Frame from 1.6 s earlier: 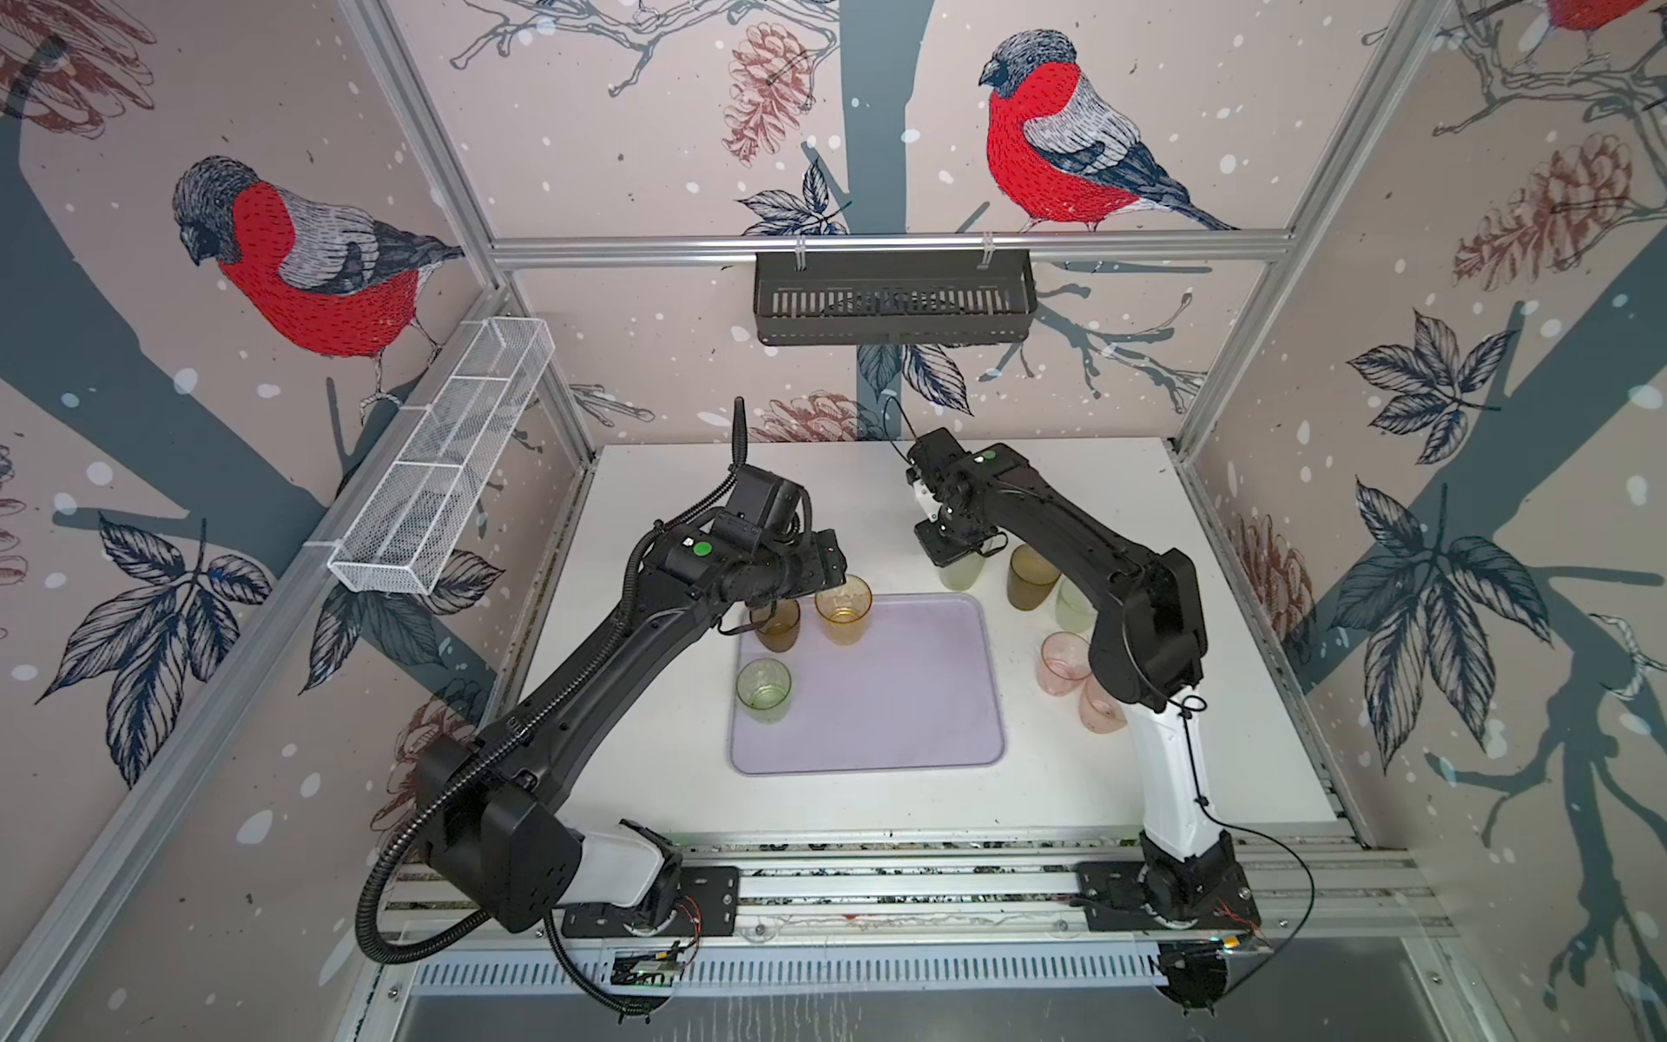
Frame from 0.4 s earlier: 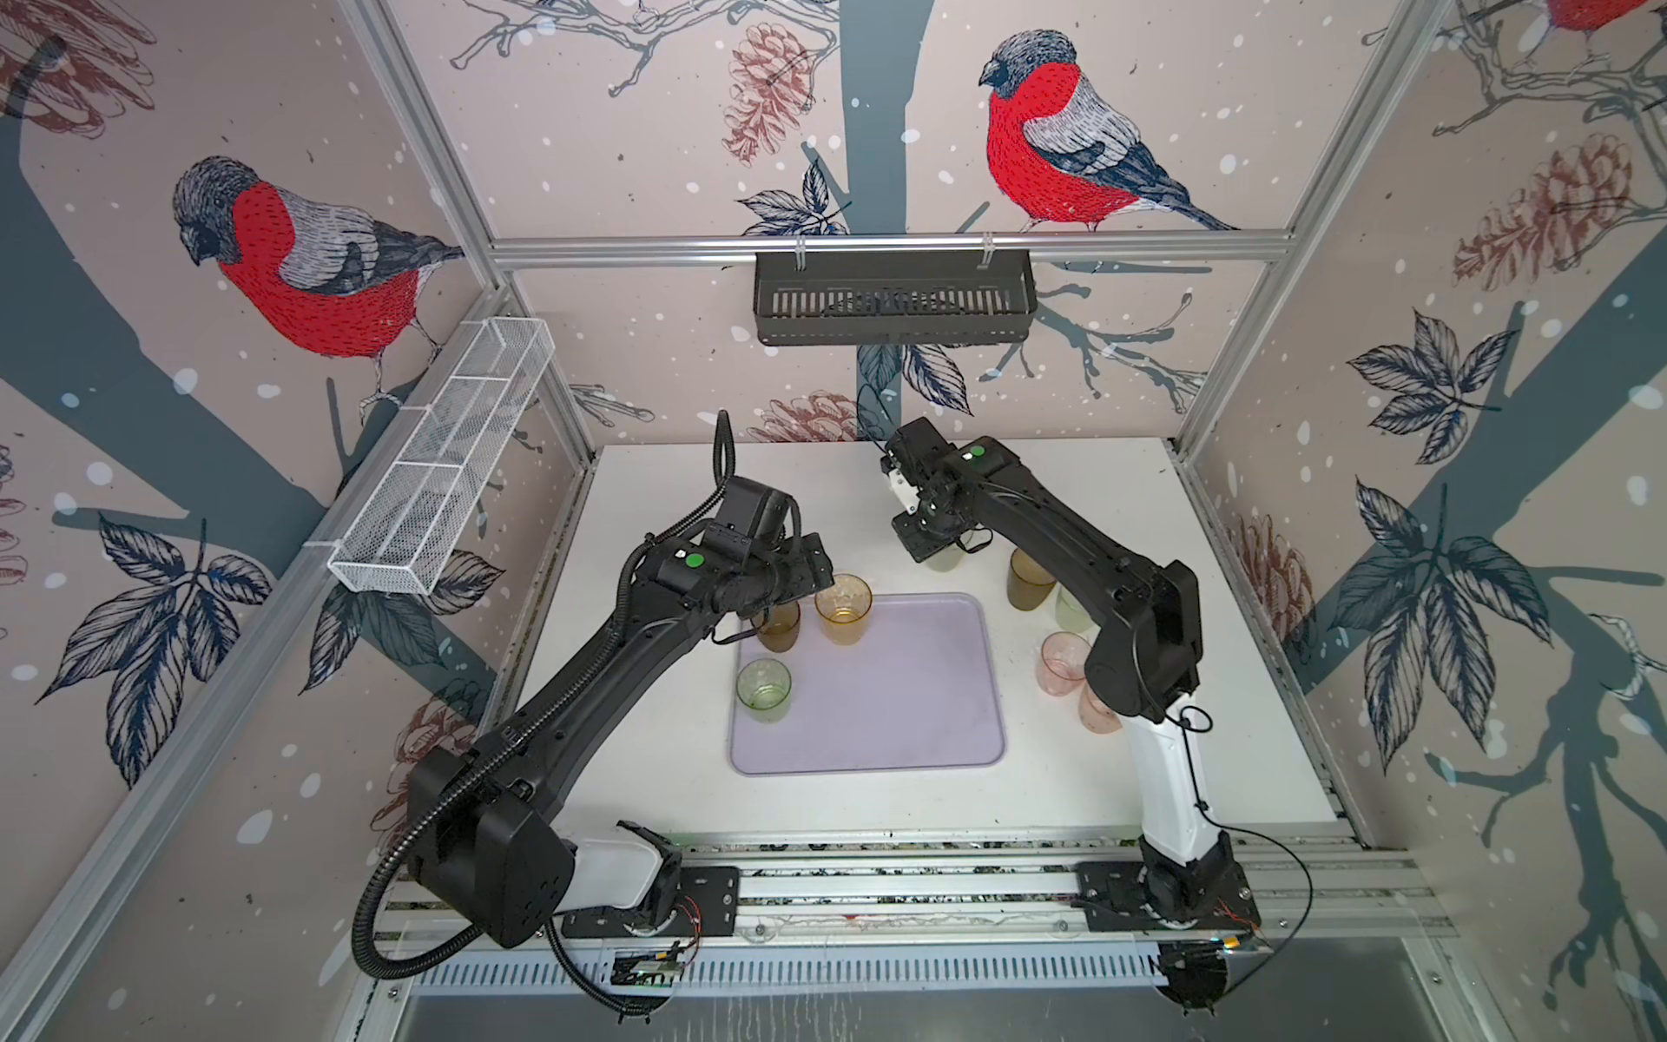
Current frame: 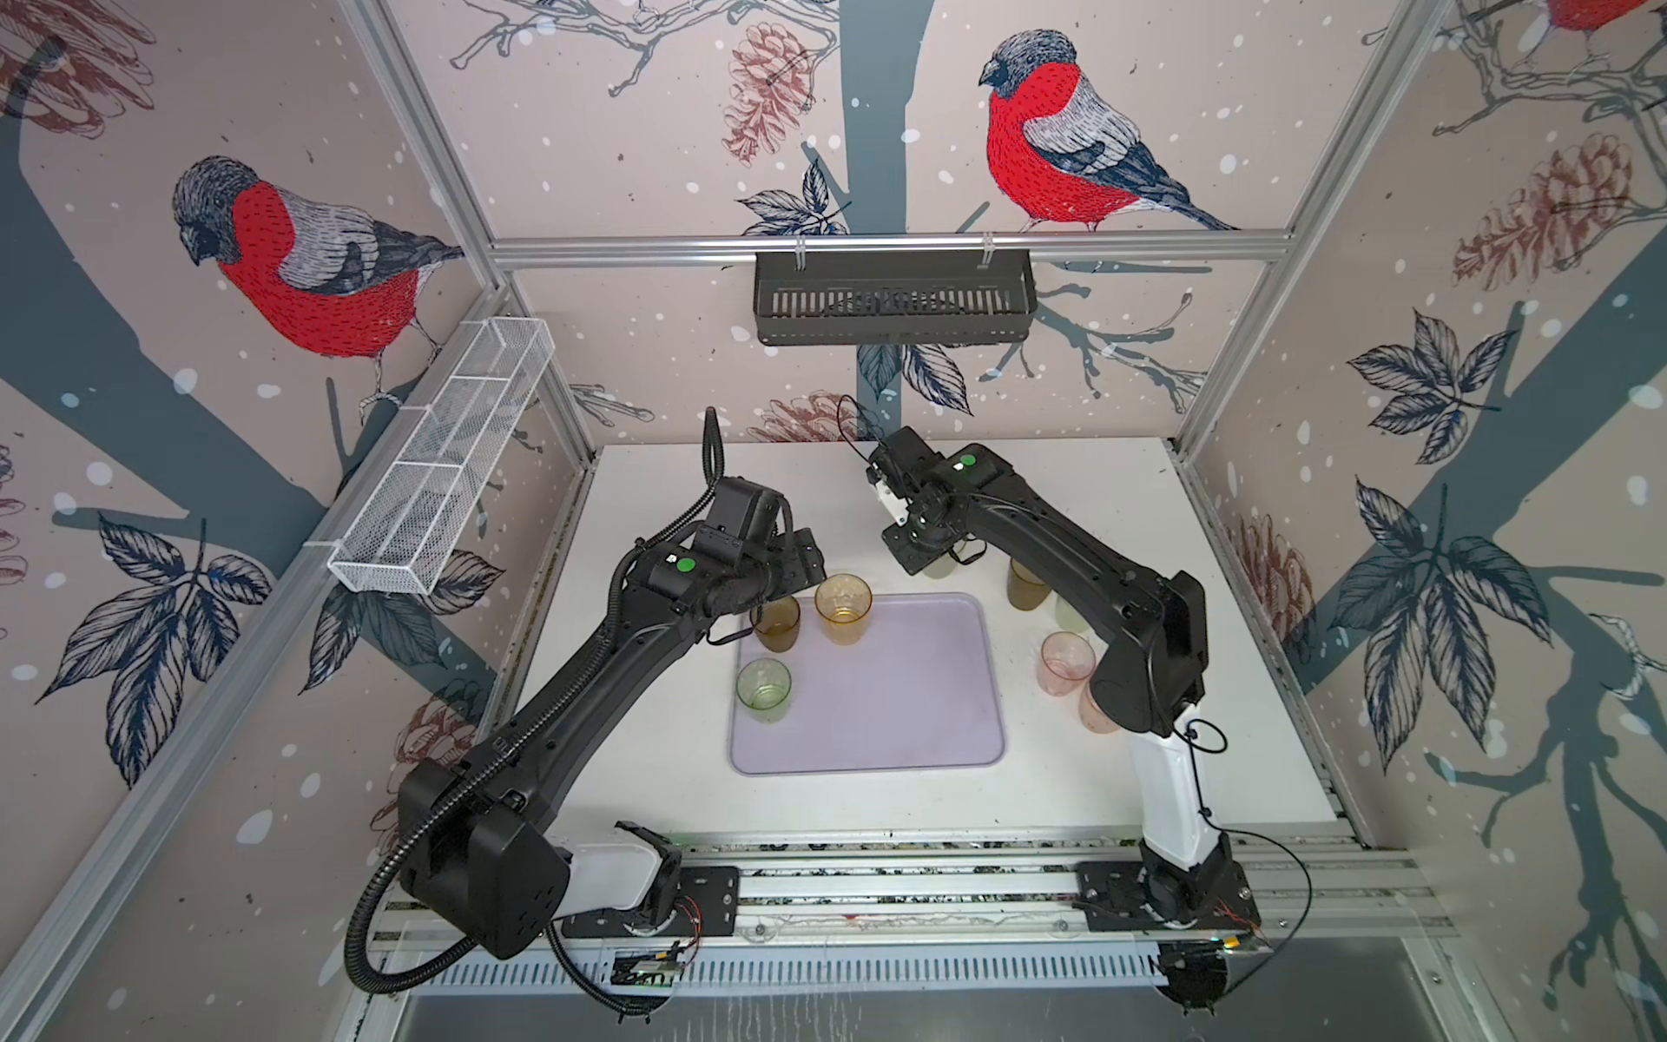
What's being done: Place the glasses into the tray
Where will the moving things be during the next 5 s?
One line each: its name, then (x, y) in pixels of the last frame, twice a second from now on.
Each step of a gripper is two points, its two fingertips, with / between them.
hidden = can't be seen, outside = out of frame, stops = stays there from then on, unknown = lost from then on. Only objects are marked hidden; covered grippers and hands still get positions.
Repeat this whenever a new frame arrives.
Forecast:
tall pale green glass: (933, 552) (927, 574) (921, 595) (916, 604) (912, 609) (908, 612) (906, 612) (906, 612) (906, 612) (906, 608) hidden
robot's left gripper: (766, 580)/(821, 559) (757, 596)/(812, 574) (733, 609)/(789, 586) (728, 615)/(783, 592) (726, 619)/(782, 596) (725, 623)/(781, 600) (725, 624)/(780, 599) (721, 624)/(777, 598) (718, 624)/(774, 597) (743, 615)/(801, 594) (820, 650)/(880, 641)
robot's right gripper: (915, 549)/(917, 548) (906, 565)/(908, 564) (898, 592)/(900, 591) (891, 594)/(893, 593) (891, 604)/(893, 603) (885, 604)/(887, 603) (884, 603)/(885, 602) (881, 605)/(886, 602) (871, 600)/(888, 592) (879, 578)/(908, 564) (949, 569)/(995, 557)

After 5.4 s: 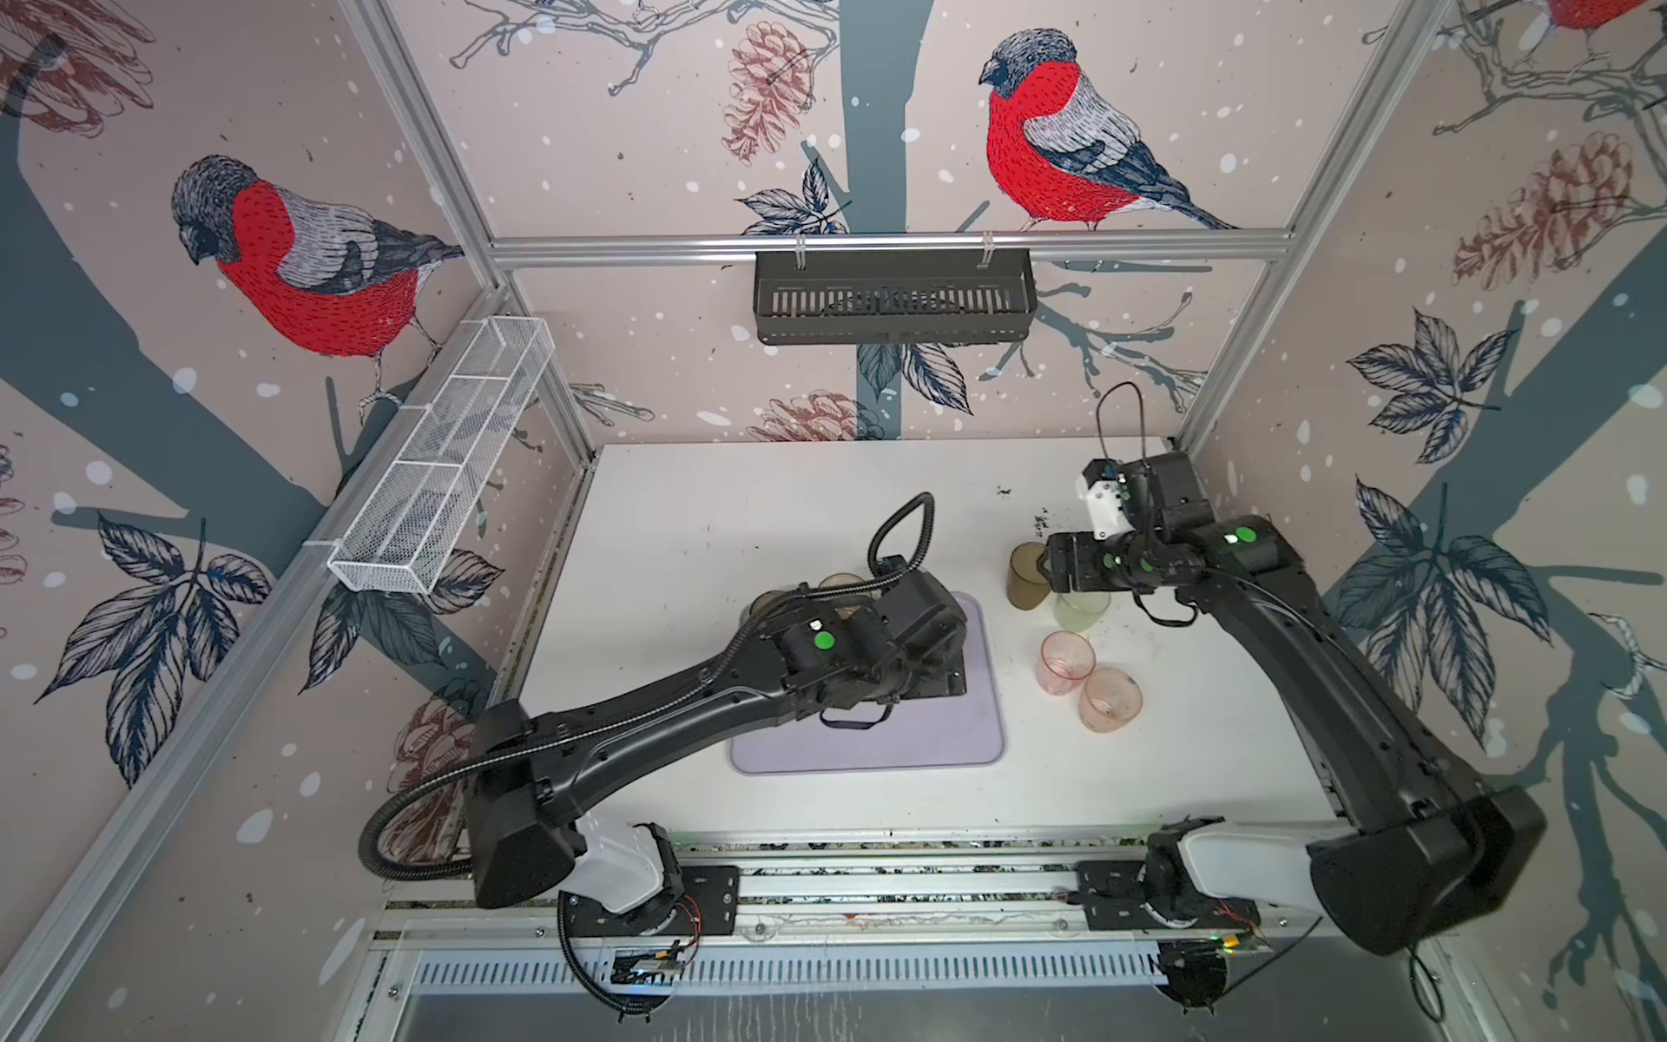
pink glass: (1063, 664) (1063, 664) (1063, 664) (1063, 664) (1063, 664) (1063, 664) (1062, 663) (1058, 659) (1040, 665) (978, 691) (922, 694)
robot's left gripper: (901, 670)/(962, 665) (994, 662)/(1049, 663) (1024, 647)/(1066, 653) (1031, 651)/(1064, 656) (1035, 647)/(1057, 651) (1039, 651)/(1052, 653) (1040, 650)/(1047, 652) (1037, 645)/(1041, 646) (1017, 654)/(1021, 655) (948, 685)/(952, 686) (890, 692)/(894, 691)
robot's right gripper: (1036, 565)/(1090, 565) (1076, 568)/(1129, 577) (1118, 580)/(1175, 597) (1118, 588)/(1174, 605) (1118, 586)/(1174, 604) (1117, 581)/(1172, 597) (1117, 578)/(1172, 594) (1117, 574)/(1171, 590) (1112, 573)/(1167, 588) (1089, 583)/(1144, 594) (1029, 599)/(1086, 594)

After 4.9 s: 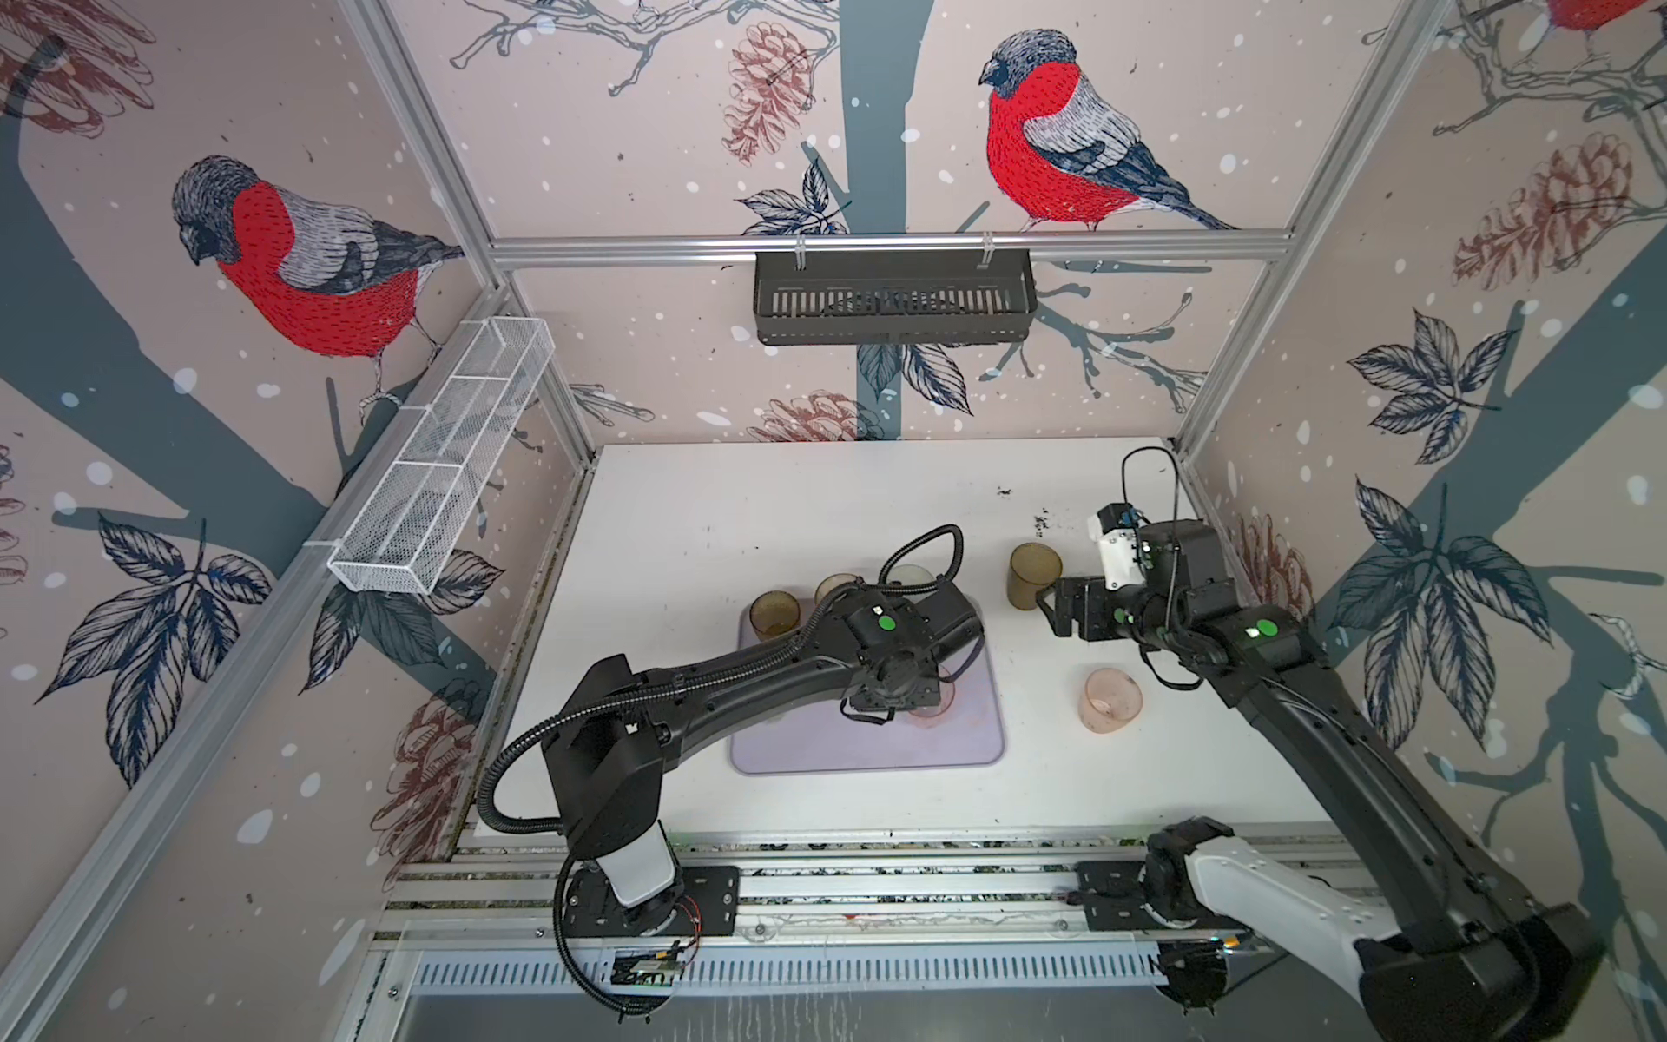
pink glass: (927, 696) (883, 683) (852, 675) (840, 679) stops
robot's left gripper: (897, 691)/(901, 691) (854, 684)/(858, 684) (826, 672)/(830, 672) (812, 681)/(816, 681) (808, 689)/(812, 688) (808, 690)/(811, 689) (807, 691)/(810, 691) (804, 693)/(811, 691) (807, 683)/(824, 678) (836, 674)/(861, 668) (866, 652)/(903, 649)
robot's right gripper: (1036, 596)/(1093, 594) (1004, 611)/(1063, 598) (996, 616)/(1055, 601) (995, 615)/(1055, 601) (995, 612)/(1055, 597) (996, 611)/(1056, 596) (996, 610)/(1056, 595) (997, 609)/(1058, 595) (1002, 605)/(1063, 590) (1029, 590)/(1095, 582) (1077, 602)/(1148, 610)

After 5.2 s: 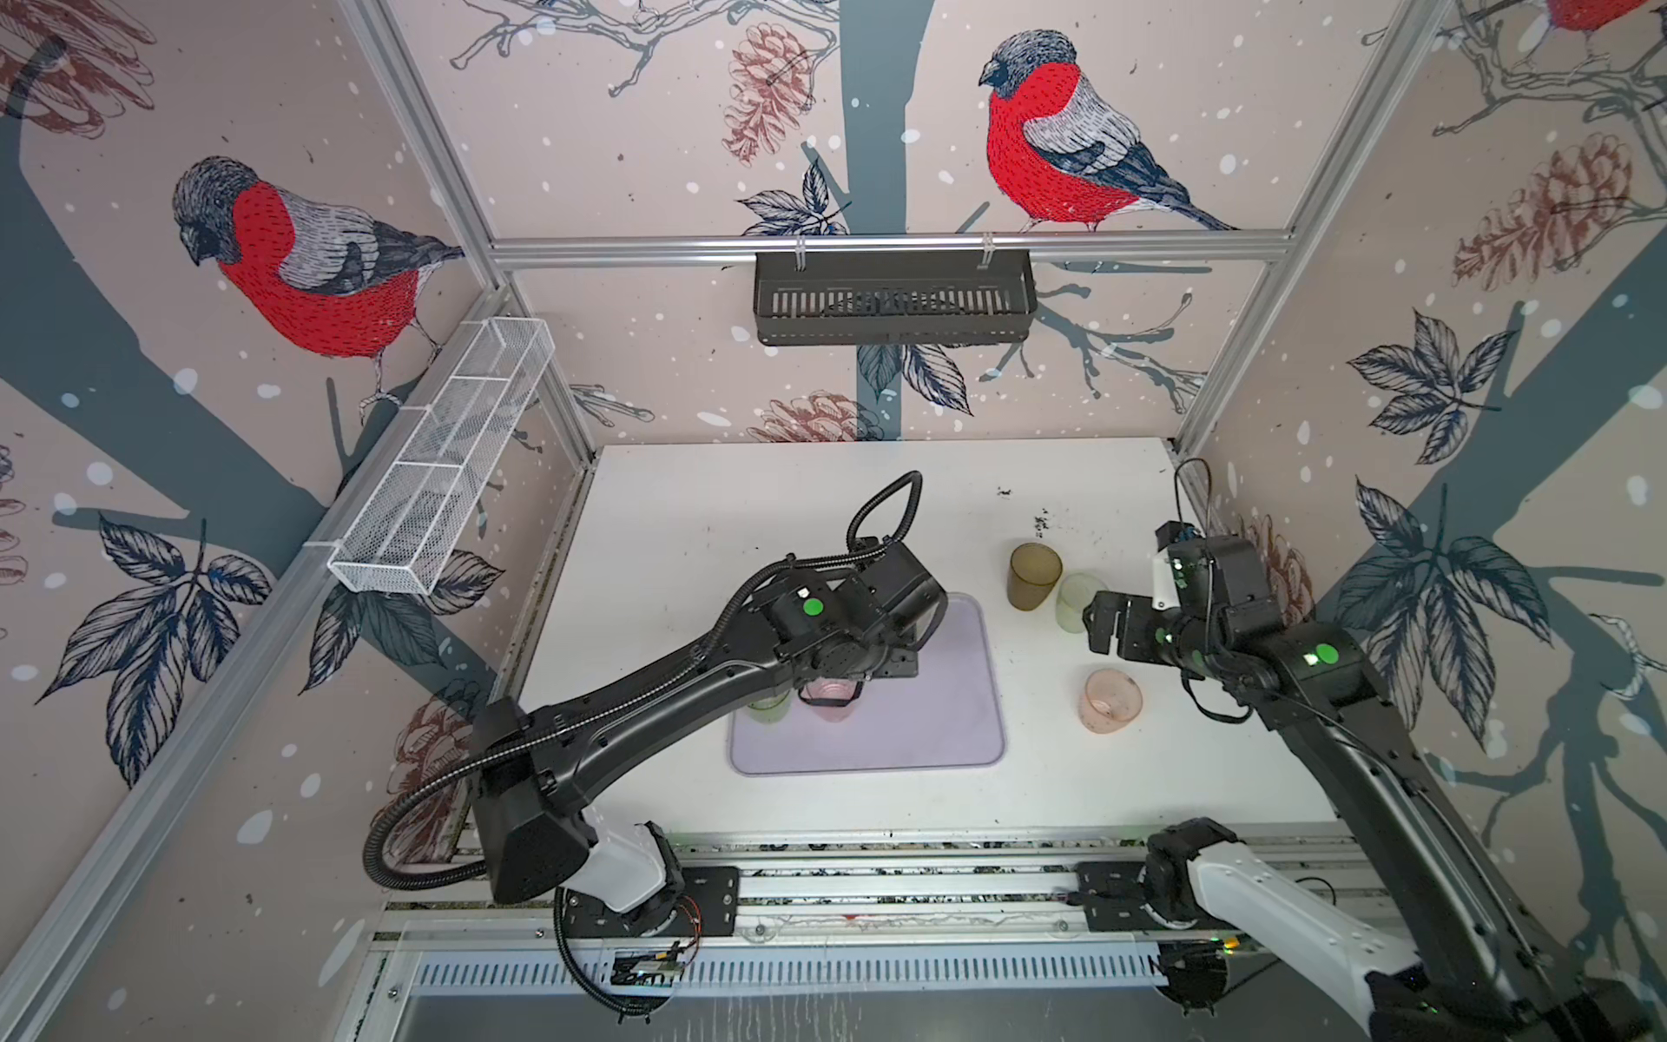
peach-pink glass: (1110, 698) (1110, 698) (1110, 698) (1110, 698) (1110, 698) (1108, 697) (1104, 695) (1100, 690) (1094, 682) (1078, 658) (1047, 646)
robot's left gripper: (866, 650)/(908, 649) (859, 654)/(928, 665) (876, 640)/(946, 650) (864, 640)/(931, 649) (861, 643)/(927, 651) (855, 641)/(919, 648) (849, 636)/(914, 641) (849, 634)/(913, 638) (848, 633)/(913, 638) (843, 633)/(908, 637) (824, 628)/(890, 629)
robot's right gripper: (1083, 615)/(1155, 628) (1089, 653)/(1160, 678) (1112, 664)/(1173, 701) (1116, 671)/(1159, 705) (1118, 680)/(1151, 708) (1114, 689)/(1137, 708) (1115, 693)/(1129, 705) (1118, 693)/(1125, 698) (1123, 694)/(1125, 695) (1119, 671)/(1120, 672) (1071, 637)/(1072, 637)

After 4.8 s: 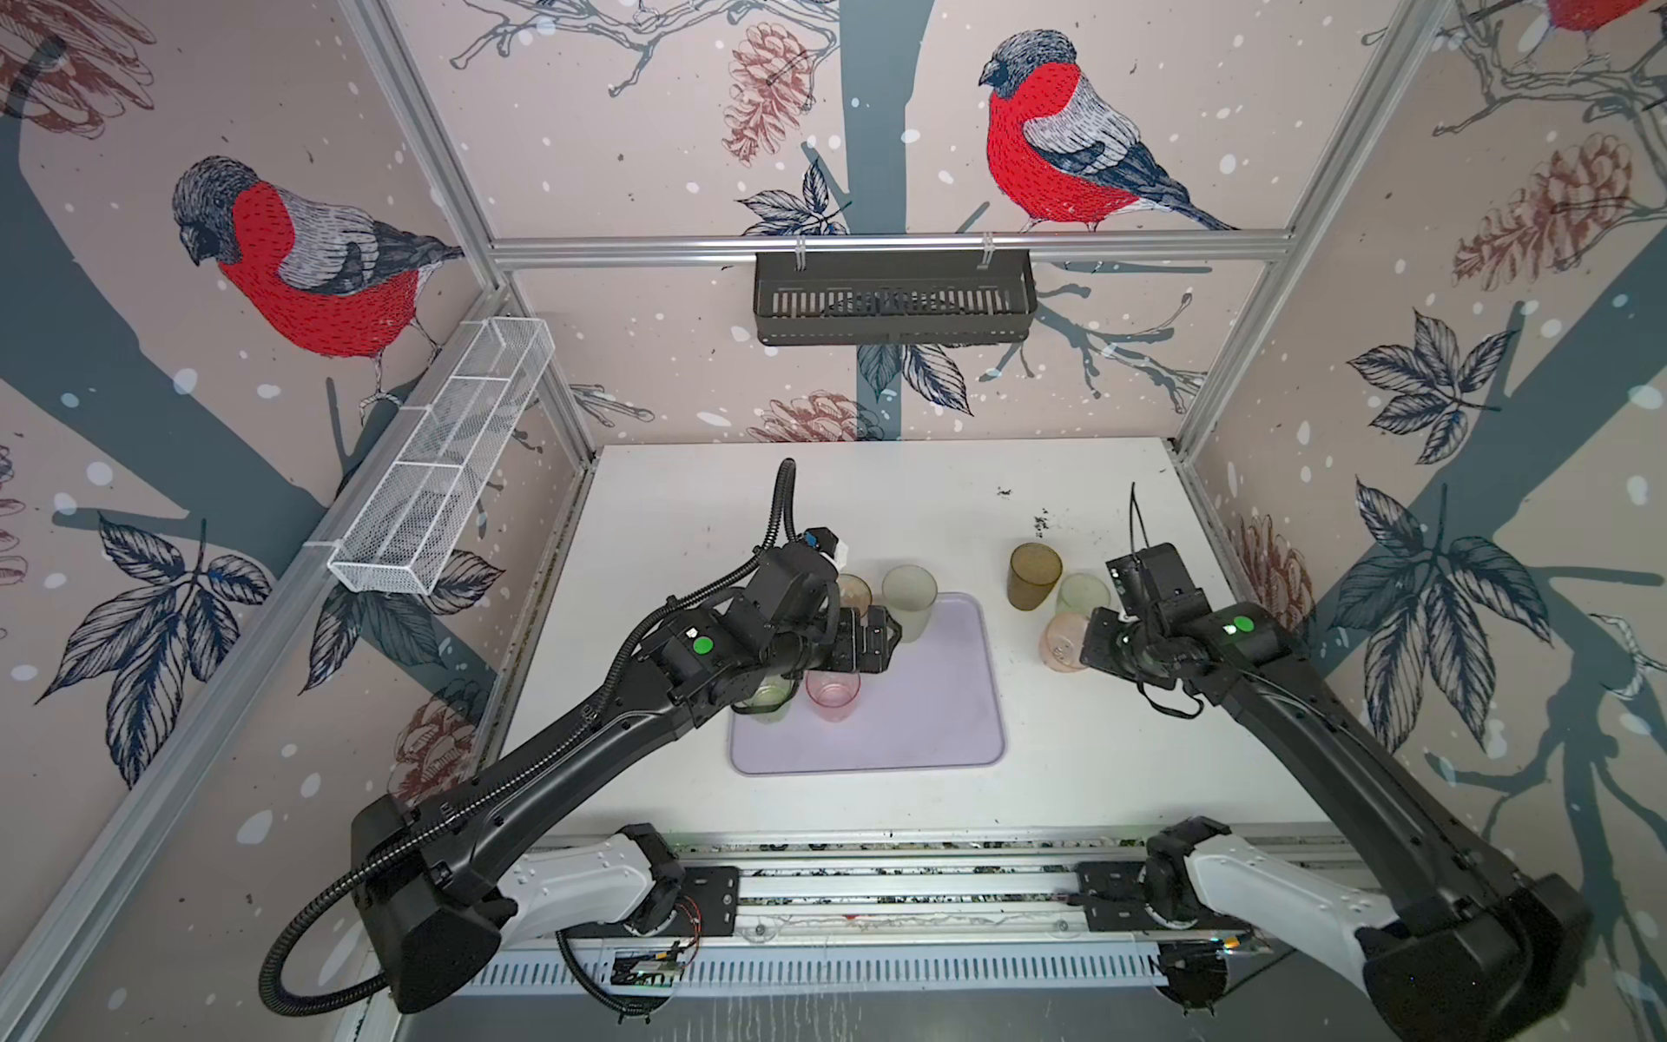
peach-pink glass: (1068, 643) (1016, 650) (964, 656) (912, 662) (902, 671) (896, 680) stops
robot's left gripper: (833, 629)/(899, 632) (808, 627)/(874, 625) (779, 647)/(845, 640) (767, 664)/(833, 655) stops
robot's right gripper: (1095, 648)/(1096, 648) (1028, 632)/(1029, 632) (970, 641)/(971, 641) (935, 655)/(936, 654) (922, 665)/(924, 664) (919, 671)/(919, 671) stops

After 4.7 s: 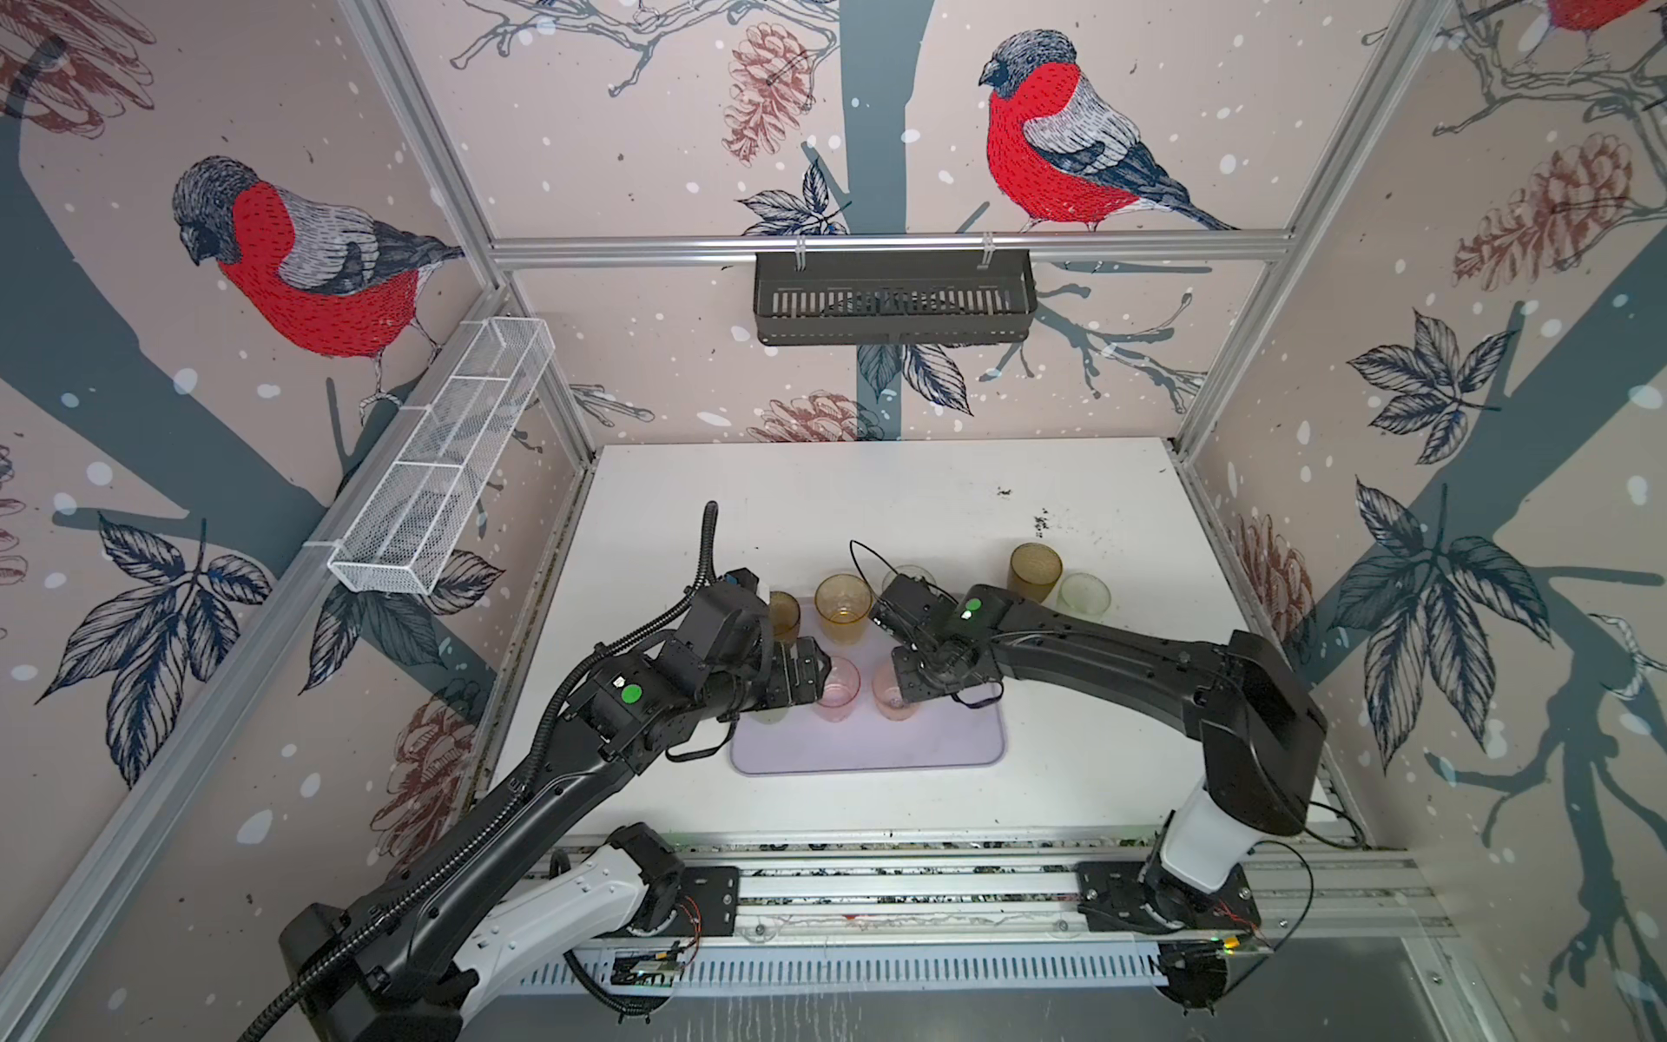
robot's left gripper: (762, 674)/(828, 664) (762, 675)/(828, 664) (763, 671)/(829, 661) (764, 668)/(831, 657) (765, 662)/(832, 651) (769, 659)/(836, 649) (776, 653)/(842, 642) (783, 651)/(848, 640) (786, 647)/(851, 637) (804, 638)/(867, 632) (834, 632)/(897, 630)
robot's right gripper: (919, 677)/(921, 677) (912, 676)/(928, 673) (900, 655)/(943, 649) (917, 625)/(974, 622) (987, 579)/(1053, 583) (1038, 568)/(1104, 577) (1065, 573)/(1129, 586) (1062, 586)/(1124, 599) (1091, 580)/(1148, 596) (1106, 584)/(1158, 599) (1106, 590)/(1143, 600)

